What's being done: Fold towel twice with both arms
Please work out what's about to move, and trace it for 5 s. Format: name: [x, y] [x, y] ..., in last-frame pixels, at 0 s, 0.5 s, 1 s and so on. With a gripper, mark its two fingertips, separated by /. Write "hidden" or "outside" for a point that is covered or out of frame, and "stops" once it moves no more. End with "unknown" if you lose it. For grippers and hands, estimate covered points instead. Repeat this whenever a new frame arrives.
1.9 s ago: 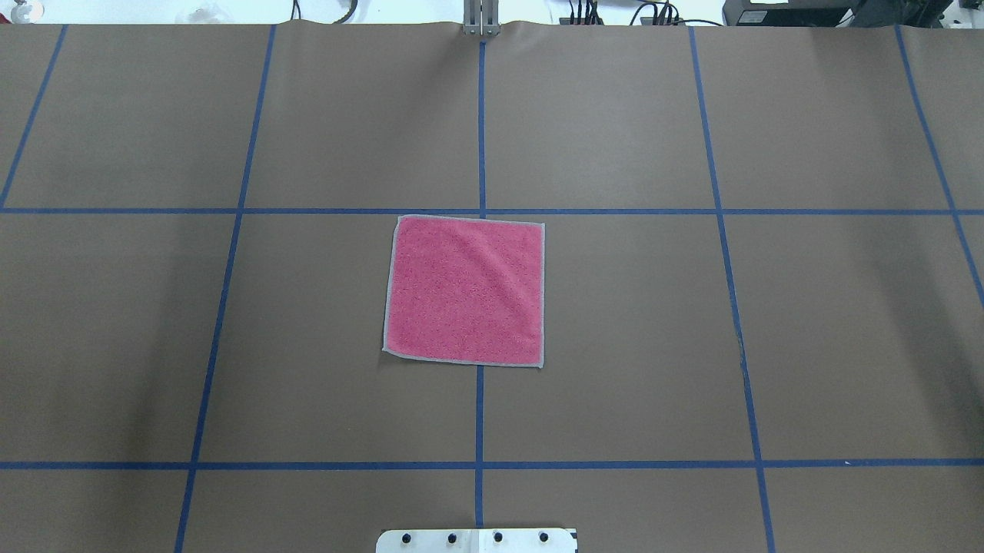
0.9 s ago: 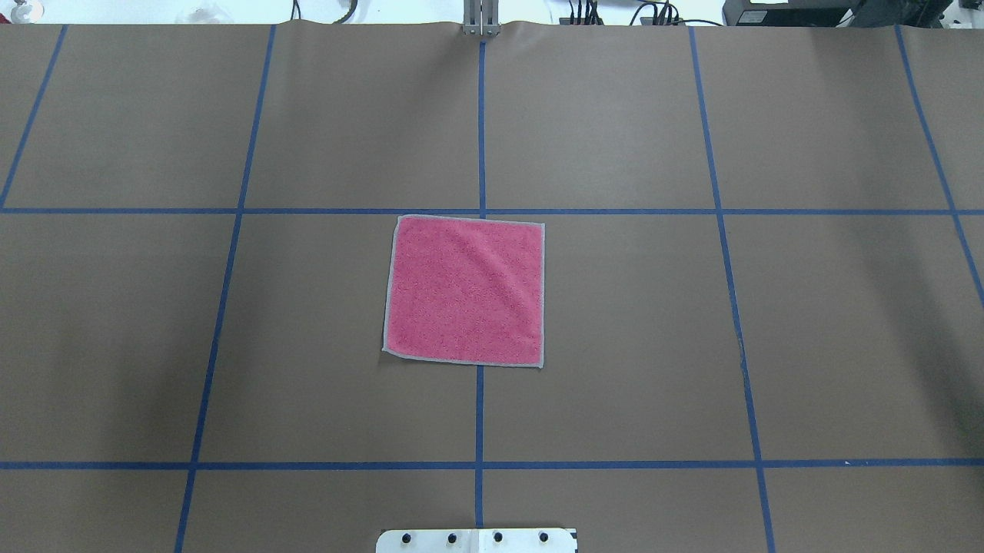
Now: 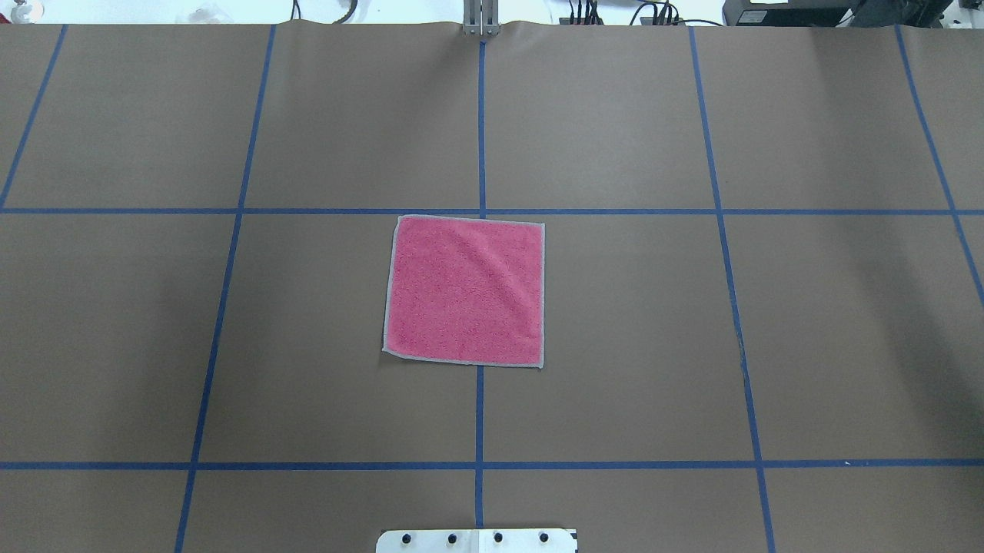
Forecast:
robot's left gripper: outside outside/[47, 143] [124, 200]/[183, 196] [253, 282]/[309, 266] [327, 328]/[380, 307] [369, 344]/[412, 324] [375, 344]/[404, 332] [384, 346]/[397, 341] [386, 352]/[400, 346] [389, 351]/[394, 349] [394, 349]/[395, 348]
robot's right gripper: outside [921, 165]/[981, 163] [816, 185]/[871, 198] [746, 219]/[798, 246] [683, 257]/[733, 284] [666, 265]/[711, 299] [664, 267]/[709, 301] [664, 267]/[709, 301] [664, 267]/[709, 301] [661, 271]/[707, 305] [639, 292]/[684, 323]

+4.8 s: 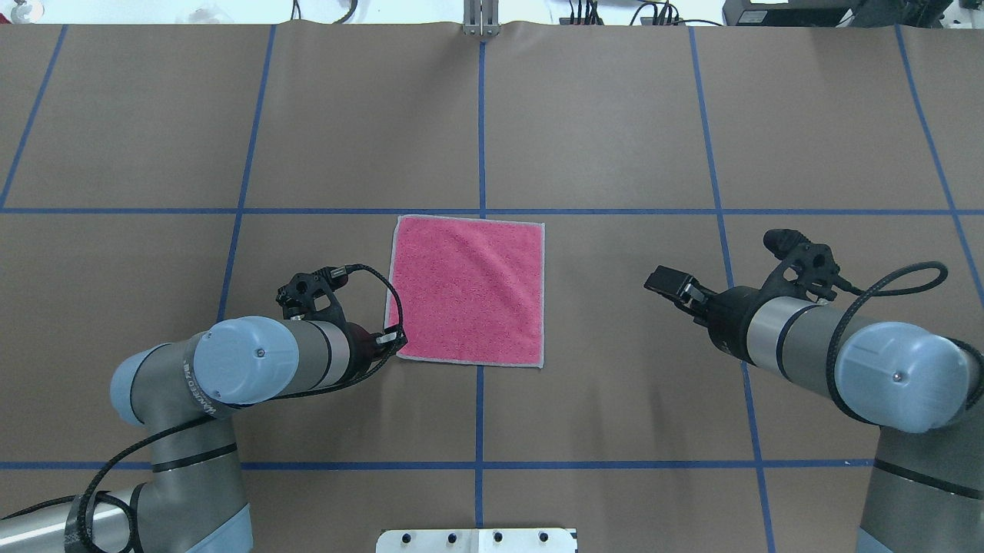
robot's right gripper: [651, 281]/[697, 313] [598, 299]/[643, 332] [538, 315]/[582, 350] [528, 319]/[564, 352] [528, 326]/[561, 355] [525, 330]/[555, 355] [522, 337]/[550, 360] [526, 343]/[544, 358] [527, 342]/[544, 356] [526, 339]/[558, 362] [526, 341]/[557, 362]

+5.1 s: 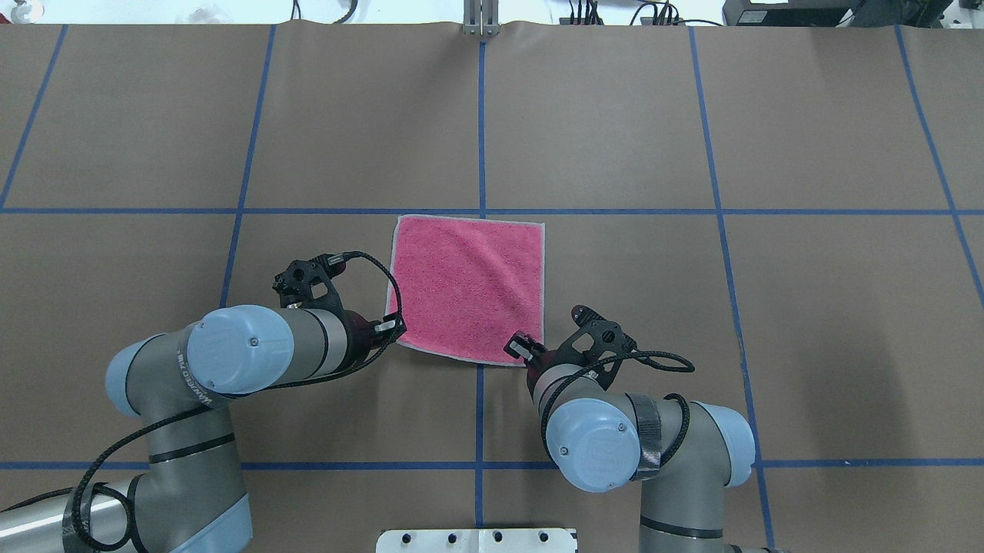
pink and grey towel: [466, 289] [466, 289] [466, 289] [466, 289] [466, 289] [466, 289] [466, 289] [468, 289] [474, 289] [480, 297] [481, 301]
robot's right gripper: [527, 341]/[556, 361] [527, 343]/[549, 358] [528, 344]/[545, 356] [528, 344]/[545, 356] [529, 345]/[542, 354] [529, 347]/[541, 355] [528, 352]/[540, 360] [532, 354]/[535, 356] [540, 345]/[541, 345] [556, 342]/[556, 342] [555, 343]/[556, 344]

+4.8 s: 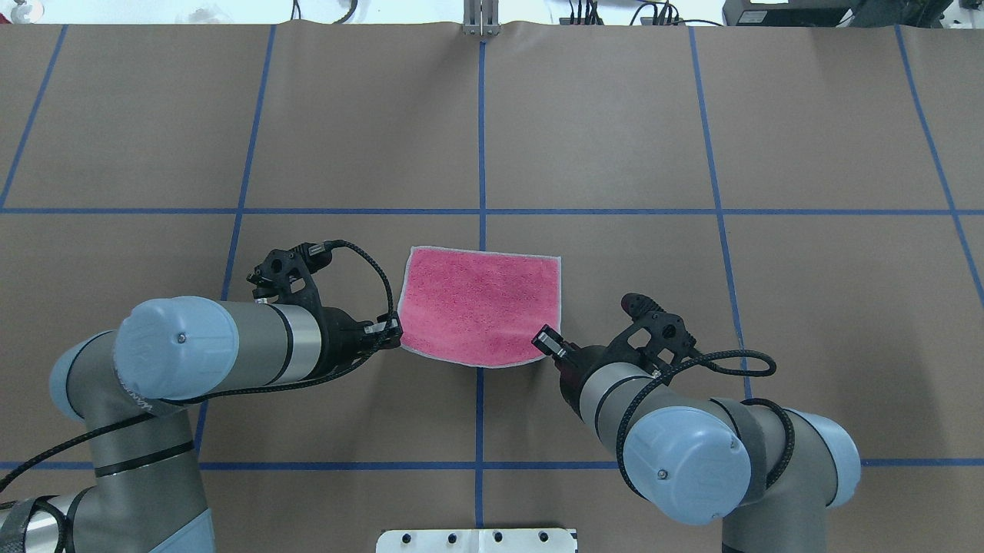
pink and grey towel: [481, 304] [481, 298] [481, 294] [481, 290] stops
robot's left gripper: [397, 339]/[398, 339] [401, 329]/[401, 329] [413, 307]/[413, 307] [411, 289]/[412, 288] [408, 281]/[409, 280] [417, 272]/[417, 272] [413, 267]/[413, 267] [414, 266]/[414, 266] [416, 263]/[417, 263] [409, 264]/[421, 258] [390, 263]/[433, 244]
robot's right gripper: [555, 344]/[556, 345] [556, 331]/[556, 332] [555, 313]/[555, 313] [560, 298]/[560, 299] [559, 287]/[559, 287] [557, 277]/[558, 277] [553, 267]/[553, 267] [557, 268]/[558, 269] [559, 269]/[560, 270] [556, 263]/[565, 269] [542, 241]/[589, 271]

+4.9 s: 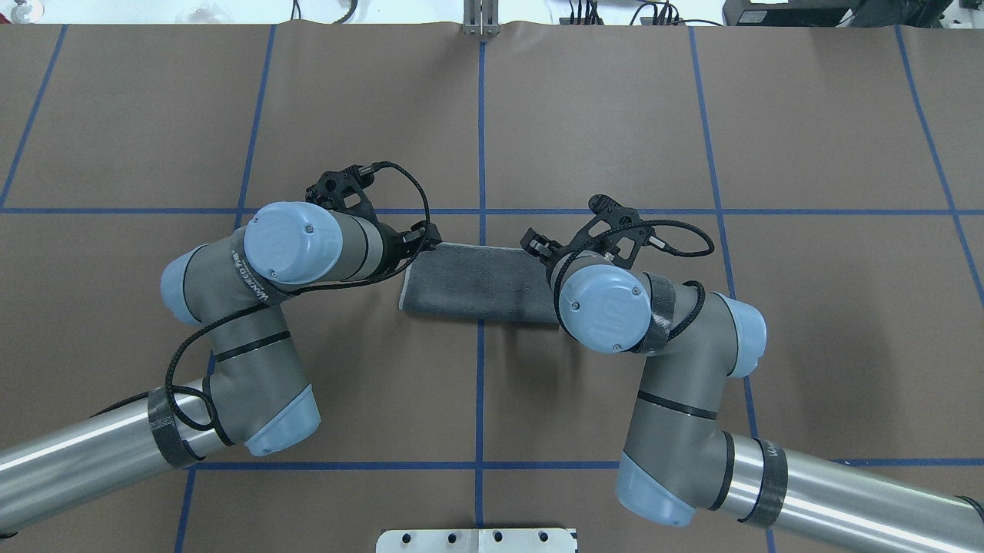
robot's left gripper: [392, 263]/[432, 245] [388, 257]/[440, 237] [405, 249]/[455, 228] [396, 251]/[446, 233] [371, 267]/[421, 259] [378, 282]/[421, 273] [390, 297]/[423, 279] [392, 302]/[421, 278] [395, 309]/[421, 286] [398, 312]/[419, 292] [399, 311]/[418, 295]
robot's right gripper: [543, 244]/[586, 272] [547, 217]/[601, 240] [530, 182]/[586, 199] [543, 170]/[601, 178] [631, 158]/[689, 152] [693, 154]/[751, 138] stops

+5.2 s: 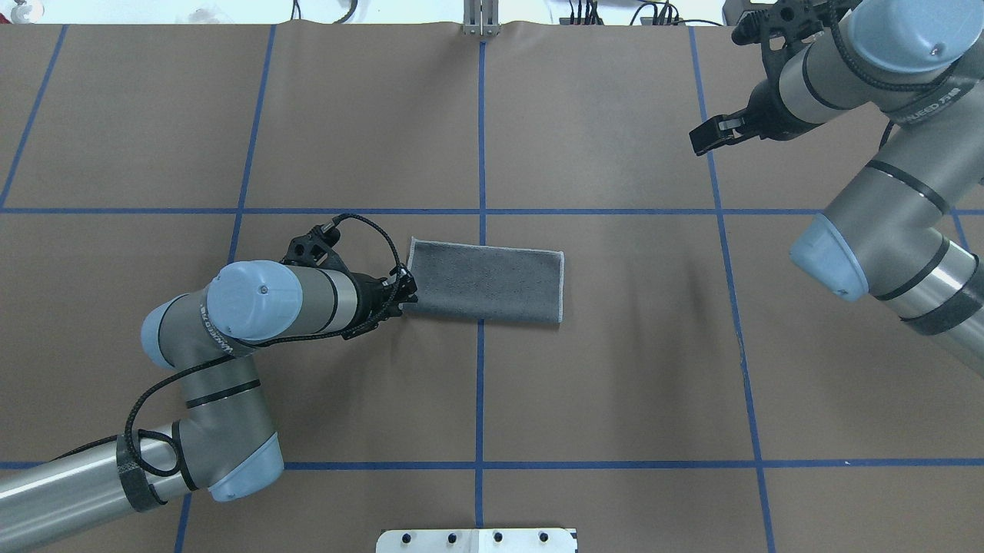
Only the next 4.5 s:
pink and grey towel: [483, 284] [483, 284] [484, 284] [487, 283] [469, 285] [412, 297] [418, 300] [423, 303] [434, 300] [444, 297]
robot's left gripper: [401, 310]/[417, 296] [405, 307]/[414, 299] [408, 305]/[414, 300] [413, 303]/[414, 303] [397, 297]/[397, 297] [334, 311]/[335, 310] [346, 306]/[346, 306] [384, 296]/[385, 295] [426, 298]/[427, 298] [462, 295]/[463, 294]

